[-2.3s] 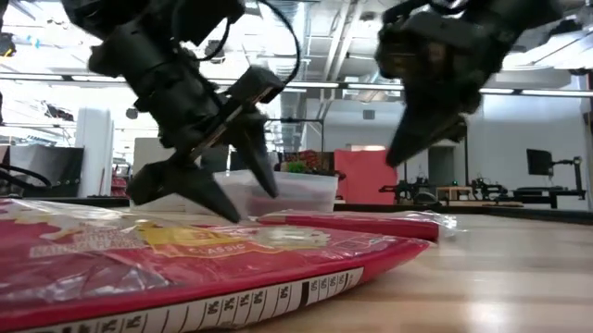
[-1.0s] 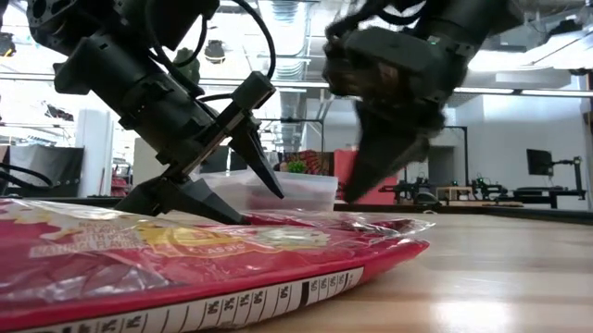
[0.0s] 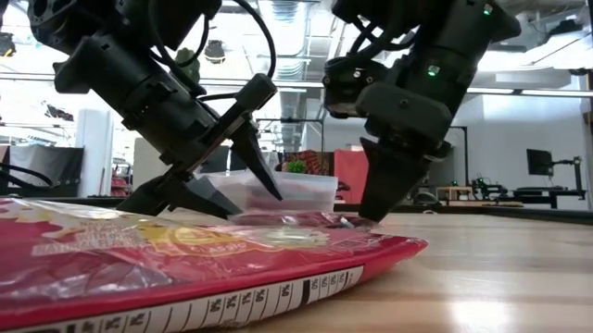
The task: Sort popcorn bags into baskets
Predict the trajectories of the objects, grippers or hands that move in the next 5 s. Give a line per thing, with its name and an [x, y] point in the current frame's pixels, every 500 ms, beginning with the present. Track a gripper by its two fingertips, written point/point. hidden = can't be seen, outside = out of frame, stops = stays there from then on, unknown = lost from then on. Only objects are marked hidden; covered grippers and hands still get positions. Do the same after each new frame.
red popcorn bag: [302, 223] [286, 185] [270, 146] [254, 108] [256, 134] [258, 160] [259, 186] stops
red popcorn bag: [171, 264] [171, 264] [171, 264] [171, 264] [171, 264] [171, 264] [171, 264] [163, 261] [155, 259] [146, 254] [184, 191]
robot's left gripper: [256, 231]/[281, 207] [270, 222]/[271, 221] [309, 71]/[309, 71] [249, 96]/[250, 96] [236, 144]/[237, 144] [232, 138]/[239, 140] [213, 109]/[219, 92] [88, 203]/[89, 175] [93, 272]/[114, 205] [132, 291]/[159, 243] [252, 172]/[253, 170]
robot's right gripper: [361, 226]/[361, 226] [360, 165]/[361, 165] [413, 23]/[413, 23] [418, 43]/[418, 43] [424, 54]/[424, 55] [425, 56]/[425, 57] [443, 40]/[443, 42] outside/[404, 2] [434, 148]/[433, 149] [313, 247]/[312, 247] [380, 88]/[380, 89]

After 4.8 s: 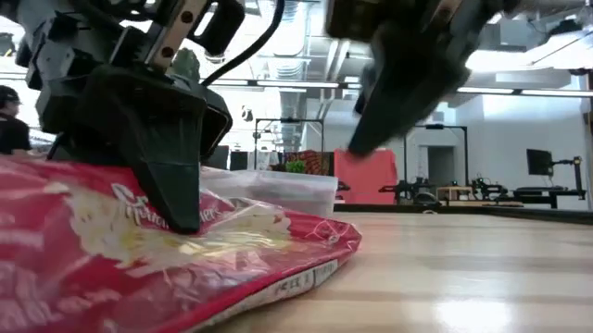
red popcorn bag: [139, 243] [274, 86] [258, 104] [263, 146] [265, 169] [261, 180] stops
robot's left gripper: [196, 243]/[199, 239] [294, 79]/[294, 78] [262, 99]/[262, 99] [265, 144]/[265, 143] [268, 150]/[273, 144] [284, 94]/[293, 79] outside outside outside [145, 31]/[136, 7] [141, 77]/[127, 52]
robot's right gripper: [352, 152]/[351, 153] [405, 30]/[405, 31] [410, 49]/[410, 50] [413, 58]/[413, 59] [413, 58]/[413, 59] [402, 29]/[402, 30] outside outside outside [495, 34]/[494, 37] [469, 82]/[469, 83]

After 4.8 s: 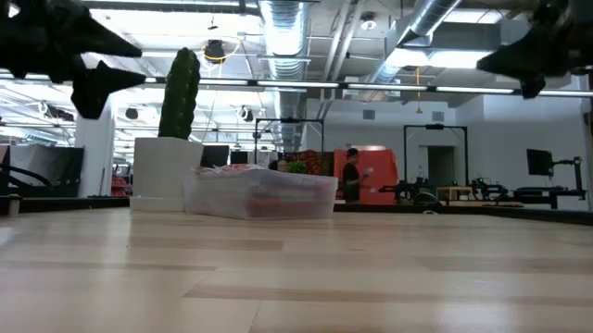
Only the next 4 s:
robot's left gripper: [148, 71]/[141, 50] [110, 63]/[77, 35] [83, 62]/[41, 26] stops
robot's right gripper: [477, 61]/[477, 63] [465, 86]/[464, 88] stops

